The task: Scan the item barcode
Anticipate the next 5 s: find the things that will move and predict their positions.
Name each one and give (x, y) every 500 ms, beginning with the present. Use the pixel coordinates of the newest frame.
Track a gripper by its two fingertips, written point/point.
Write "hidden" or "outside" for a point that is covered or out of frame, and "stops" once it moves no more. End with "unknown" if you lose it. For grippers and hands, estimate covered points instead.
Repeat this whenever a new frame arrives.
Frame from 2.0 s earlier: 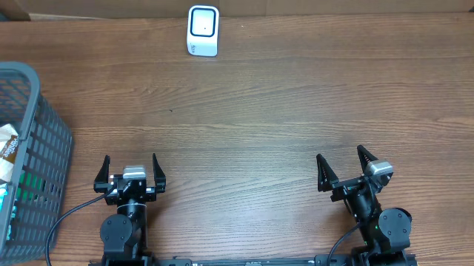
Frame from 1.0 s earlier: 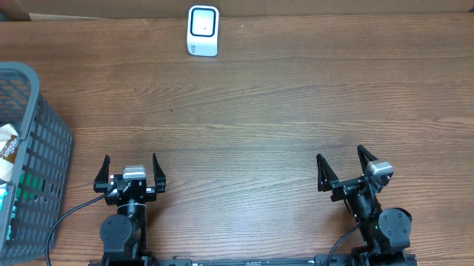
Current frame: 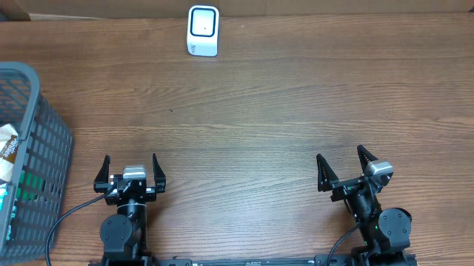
robot's left gripper: (110, 157)/(152, 155) (109, 157)/(152, 153) (100, 129)/(149, 130) (115, 99)/(163, 102) (85, 89)/(130, 75) outside outside/(10, 153) (25, 199)/(41, 163) (37, 197)/(47, 176) outside (63, 91)/(87, 74)

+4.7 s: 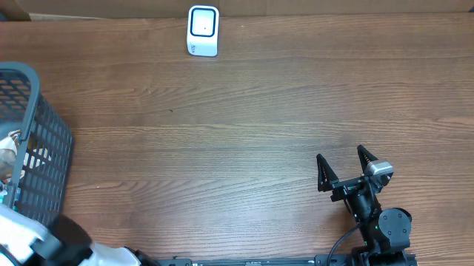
green-lidded jar: hidden (197, 105) (204, 110) (215, 118) (227, 126) stops
brown and cream snack bag: (12, 155) (12, 155) hidden hidden hidden hidden hidden (10, 154) (6, 150) (3, 100) (105, 105)
robot's left gripper: outside (136, 92)/(162, 84) (215, 121)/(236, 119) (212, 131)/(246, 126) (122, 85)/(162, 63) outside outside outside outside outside (38, 87)/(38, 87)

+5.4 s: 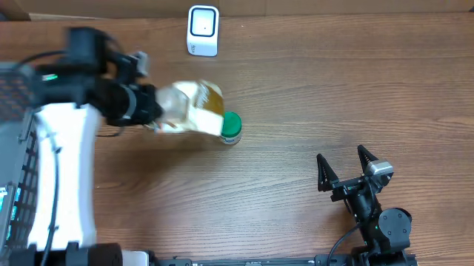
brown and cream snack bag: (187, 108) (190, 142) (187, 141) (188, 144) (187, 149) stops
robot's left gripper: (162, 114)/(162, 114) (157, 124)/(189, 123) (154, 100)/(173, 98) (186, 129)/(191, 128) (189, 136)/(205, 131) (125, 60)/(164, 45) outside outside outside/(10, 172) (0, 200)/(21, 182) (17, 194)/(17, 193)

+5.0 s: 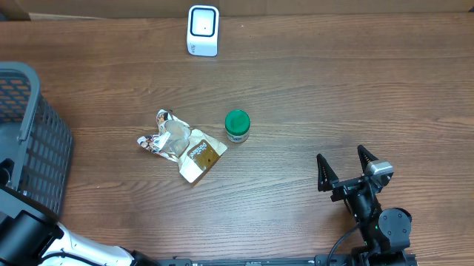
green-lidded jar: (237, 126) (237, 126) (237, 126) (240, 127) (244, 129) (250, 131) stops
small teal tissue pack: hidden hidden (80, 92) (172, 105) (225, 125) (231, 120) stops
robot's left gripper: (17, 194)/(17, 193) outside (67, 70)/(67, 69) (217, 87)/(217, 87) (227, 111)/(230, 110) (213, 95)/(246, 83) (20, 126)/(55, 84) outside outside/(21, 182) outside/(15, 213) (13, 227)/(13, 227)

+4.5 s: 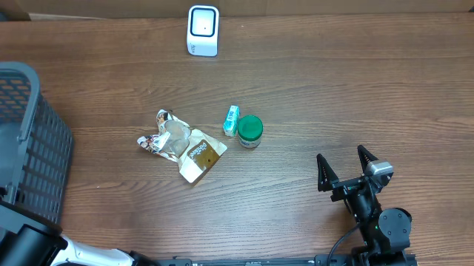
brown and cream snack bag: (184, 147) (184, 147) (184, 147) (184, 147) (184, 147) (184, 147) (184, 147) (184, 147) (180, 156) (171, 159) (172, 154)
flat teal pouch: hidden hidden hidden hidden hidden hidden hidden (199, 137) (193, 143) (186, 139) (194, 129)
robot's left gripper: outside/(15, 213) (13, 227)/(13, 227) outside/(10, 210) (7, 248)/(22, 222) (4, 238)/(7, 233) (1, 198)/(2, 197) (38, 95)/(38, 94) (184, 114)/(184, 114) (200, 144)/(200, 144) (191, 133)/(201, 128) (139, 93)/(164, 79)

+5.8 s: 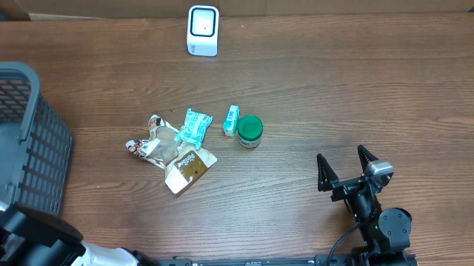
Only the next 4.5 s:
brown and cream snack bag: (172, 154) (172, 154) (172, 154) (172, 154) (172, 154) (172, 154) (172, 154) (172, 154) (172, 155) (169, 139)
flat teal pouch: (194, 129) (194, 129) (194, 129) (194, 129) (194, 129) (194, 129) (194, 129) (194, 129) (194, 129) (202, 121)
small orange packet: hidden hidden hidden hidden (84, 82) (133, 105) (183, 129) (222, 147) stops
robot's left gripper: outside outside outside outside (142, 87)/(142, 87) (220, 136)/(221, 136) (193, 137)/(227, 124) (149, 162)/(181, 146) (155, 163)/(176, 153) (148, 129)/(176, 127)

